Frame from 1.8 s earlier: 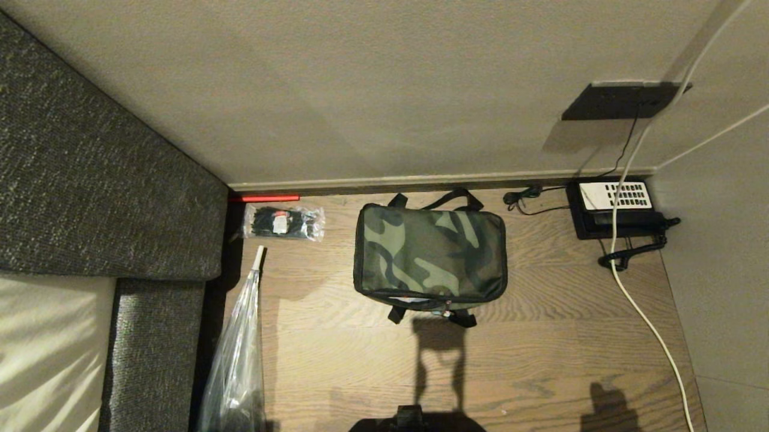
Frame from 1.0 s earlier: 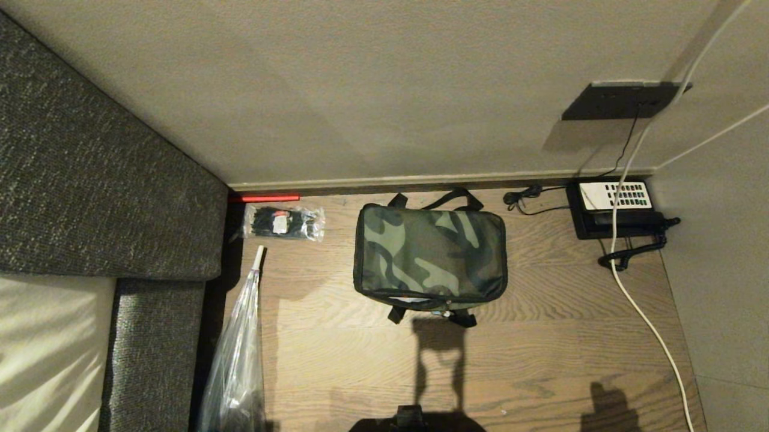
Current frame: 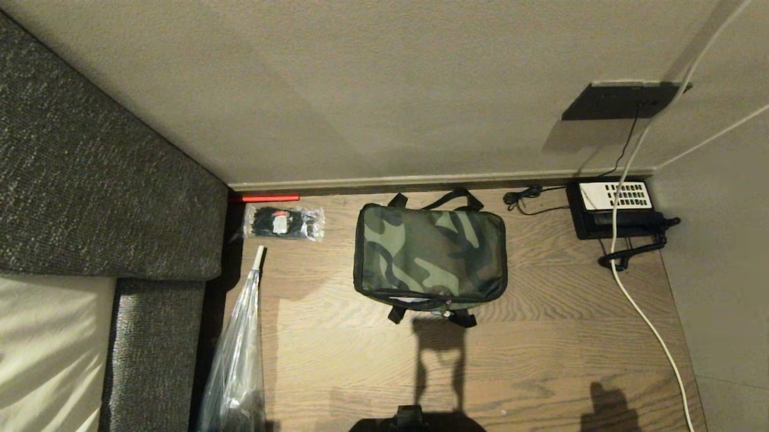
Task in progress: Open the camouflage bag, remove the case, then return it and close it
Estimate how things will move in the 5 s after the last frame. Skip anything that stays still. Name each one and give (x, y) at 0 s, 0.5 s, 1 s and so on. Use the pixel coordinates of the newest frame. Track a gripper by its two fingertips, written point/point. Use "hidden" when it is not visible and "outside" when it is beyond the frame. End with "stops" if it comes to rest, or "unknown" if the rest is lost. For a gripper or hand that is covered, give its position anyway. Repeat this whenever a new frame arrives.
robot's right gripper: outside (683, 323)/(684, 322) outside (766, 280)/(767, 281) (538, 290)/(539, 290) (472, 311)/(489, 306) (447, 318)/(479, 305) (436, 335)/(473, 320) (418, 324)/(457, 310) (415, 322)/(454, 309) (413, 317)/(452, 304)

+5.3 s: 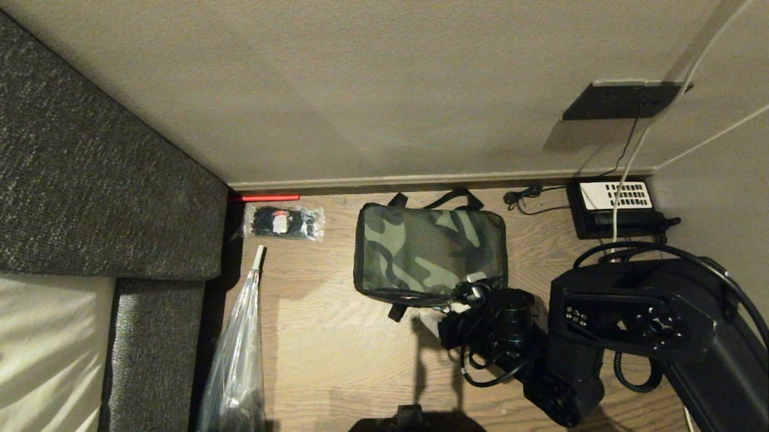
robot's right gripper: (418, 314)/(448, 303) (434, 311)/(435, 311) (444, 310)/(445, 309) (457, 305)/(458, 304) (471, 306)/(472, 305) (484, 303)/(485, 303) (497, 307)/(498, 307) (515, 306)/(516, 305) (526, 301)/(527, 300) (529, 292)/(530, 291) (526, 278)/(527, 278)

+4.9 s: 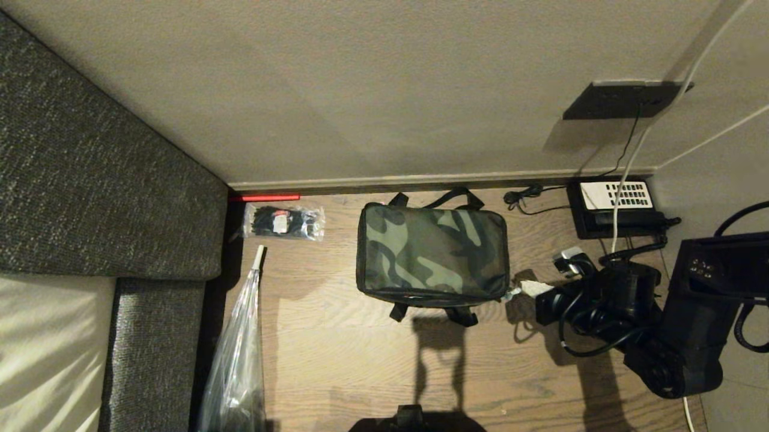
robot's right gripper: (526, 282)/(527, 281) (529, 278)/(530, 278) (529, 267)/(530, 266) (522, 253)/(523, 253) (516, 245)/(517, 244) (514, 231)/(515, 230) (510, 218)/(511, 218) (508, 209)/(509, 209) (506, 205)/(507, 204) (506, 204)/(507, 204) (508, 226)/(509, 225)

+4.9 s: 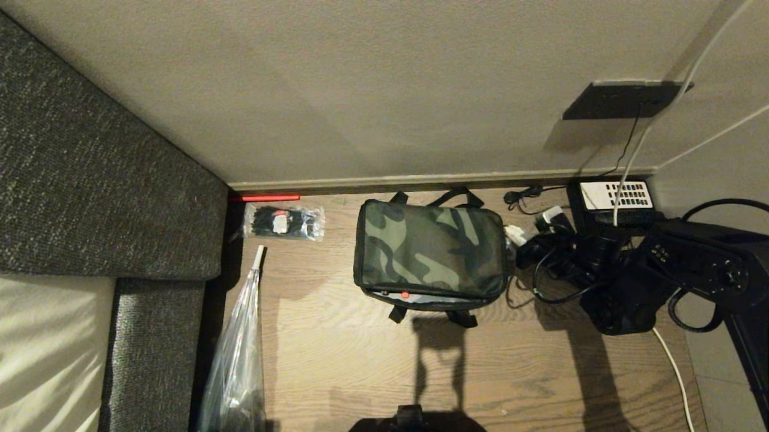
robot's right gripper: (507, 224)/(508, 224) (510, 216)/(511, 215) (509, 199)/(510, 198) (501, 203)/(516, 195) (498, 237)/(525, 224) (504, 254)/(533, 246) (479, 271)/(509, 273) (468, 268)/(498, 269) (476, 276)/(507, 272) (463, 277)/(494, 273) (465, 245)/(493, 255)

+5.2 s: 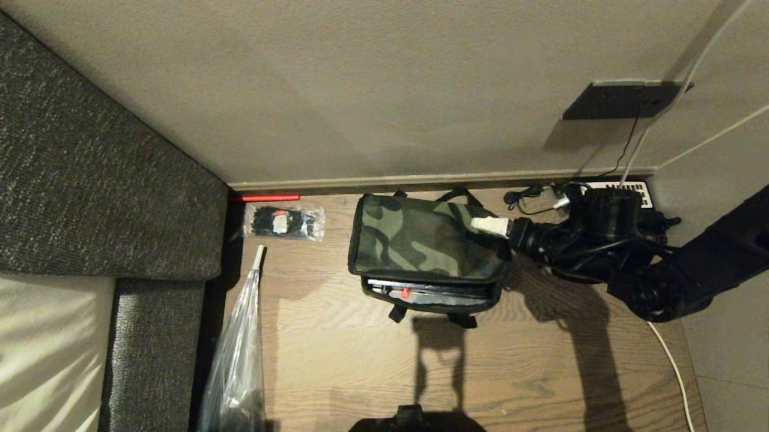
camouflage bag: (430, 253) (438, 230) (440, 225) stops
robot's right gripper: (471, 218)/(496, 237) (501, 152)/(517, 185) (508, 148)/(529, 176) (510, 149)/(532, 175) (513, 196)/(539, 213) (505, 174)/(526, 198) (497, 154)/(515, 181) (493, 153)/(518, 172) (497, 179)/(518, 200) (543, 241)/(544, 242) (646, 334)/(647, 333)

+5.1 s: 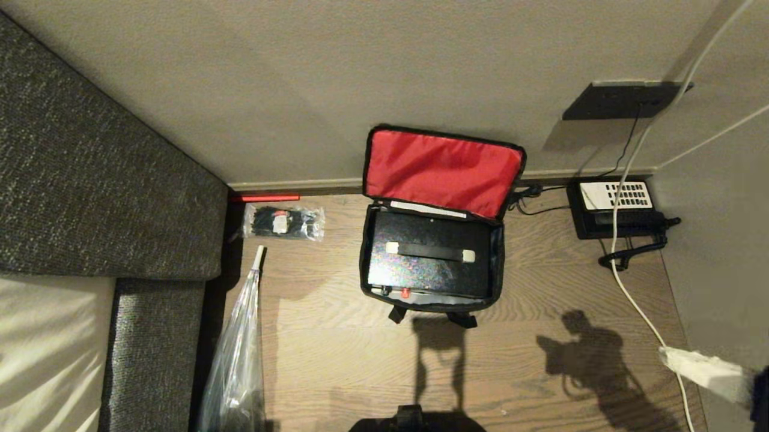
camouflage bag: (440, 223) (440, 223) (440, 223) (440, 223) (440, 223) (437, 234) (434, 246) (431, 257) stops
robot's right gripper: (664, 347)/(665, 346) outside outside outside outside outside outside outside outside outside (672, 273)/(674, 273)

